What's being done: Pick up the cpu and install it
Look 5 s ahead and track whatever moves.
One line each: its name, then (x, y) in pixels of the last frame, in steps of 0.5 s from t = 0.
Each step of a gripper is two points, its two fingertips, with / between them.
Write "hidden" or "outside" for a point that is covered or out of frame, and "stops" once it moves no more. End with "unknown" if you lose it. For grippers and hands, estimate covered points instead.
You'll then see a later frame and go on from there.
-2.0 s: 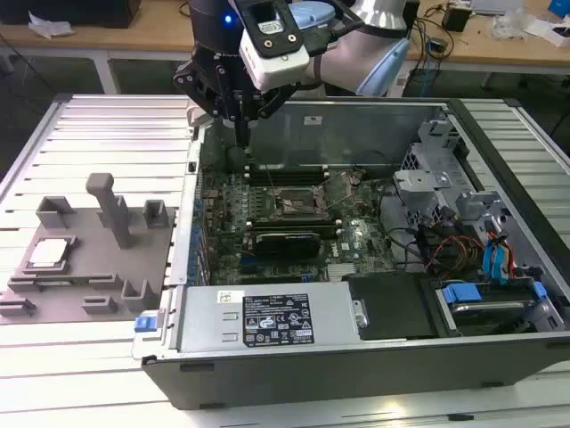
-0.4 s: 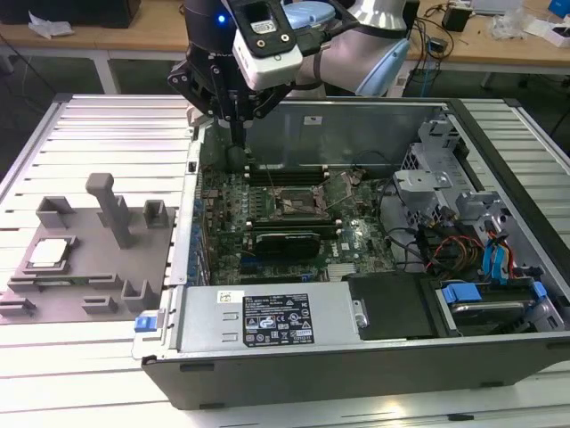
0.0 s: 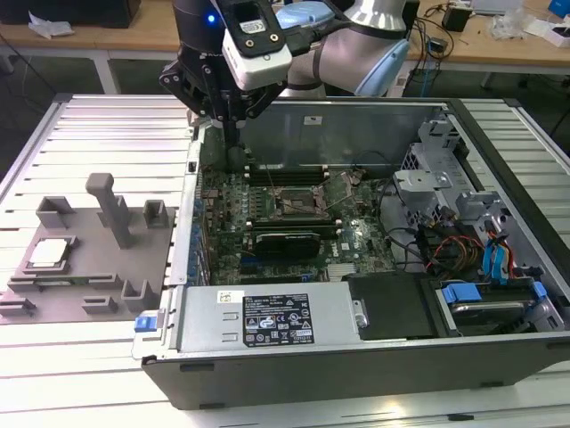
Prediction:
gripper: (234, 146)/(233, 146) (229, 146)/(229, 146) (224, 146)/(224, 146) (219, 147)/(218, 147) (212, 147)/(211, 147) (205, 147)/(204, 147) (196, 147)/(196, 147) (189, 147)/(189, 147) (182, 147)/(181, 147) (175, 147)/(175, 147) (168, 147)/(168, 147)

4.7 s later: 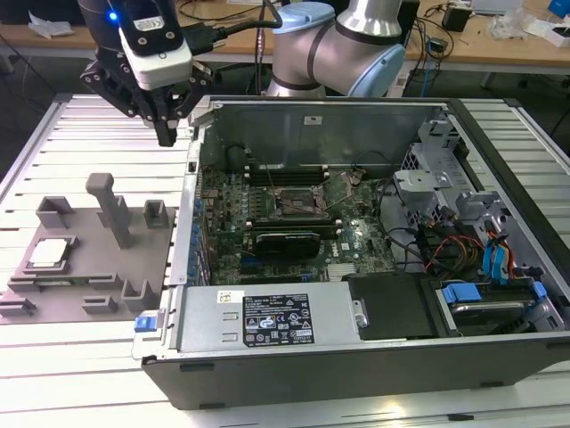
gripper: (172, 147)/(172, 147) (165, 147)/(165, 147) (158, 147)/(157, 147) (149, 147)/(148, 147) (140, 147)/(140, 147) (131, 147)/(130, 147) (122, 148)/(122, 148) (111, 148)/(110, 148) (103, 148)/(103, 148) (95, 148)/(94, 148) (87, 148)/(87, 148)

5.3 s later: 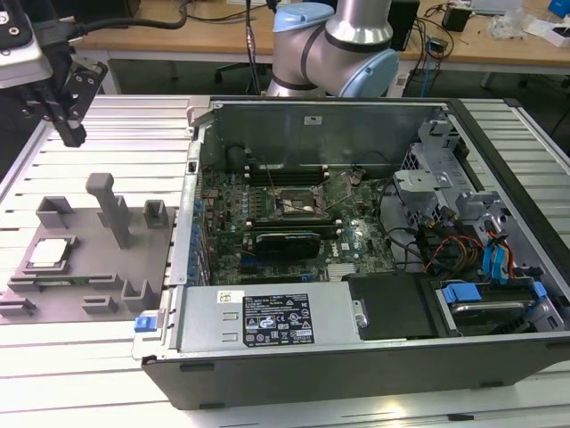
gripper: (83, 148)/(83, 148) (75, 148)/(74, 148) (66, 148)/(66, 148) (55, 148)/(54, 148) (44, 148)/(43, 148) (32, 148)/(32, 148) (17, 149)/(17, 149) (3, 149)/(3, 149) outside outside outside

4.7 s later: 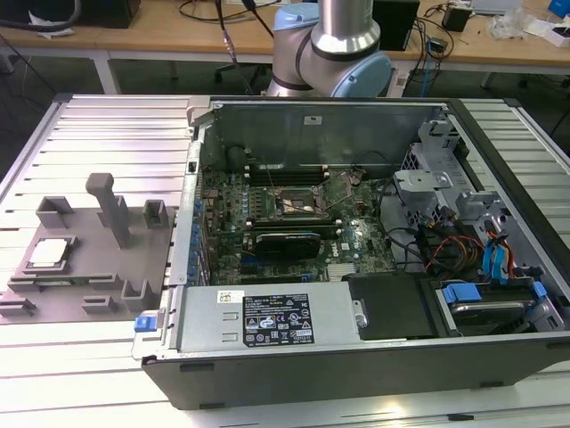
gripper: outside outside outside (6, 176)/(5, 176) (15, 186)/(14, 186) (20, 194)/(19, 194) (23, 200)/(23, 200) stops

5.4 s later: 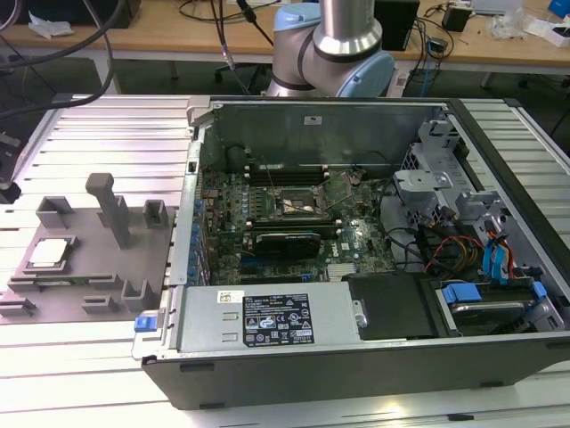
gripper: (19, 203)/(19, 203) (16, 204)/(15, 204) (12, 205)/(12, 205) (16, 212)/(15, 211) (20, 217)/(20, 217) (25, 222)/(24, 222) (29, 227)/(28, 227) (30, 229)/(29, 229) (31, 229)/(30, 229) (32, 231)/(31, 231) (35, 235)/(35, 235)

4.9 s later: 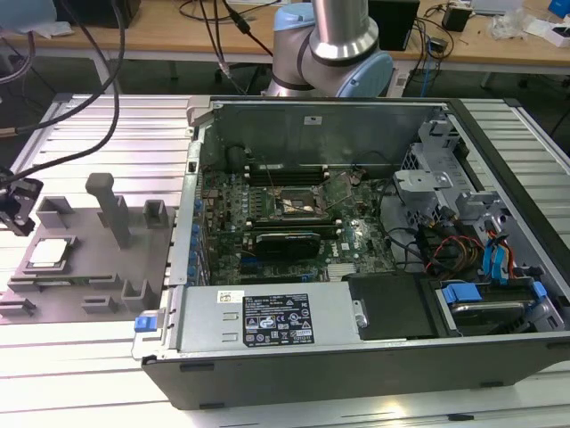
gripper: (34, 233)/(34, 233) (42, 240)/(41, 240) (48, 244)/(48, 244) (52, 248)/(52, 248) (52, 248)/(52, 248) (53, 248)/(52, 248) (61, 248)/(43, 248) (66, 248)/(36, 247) stops

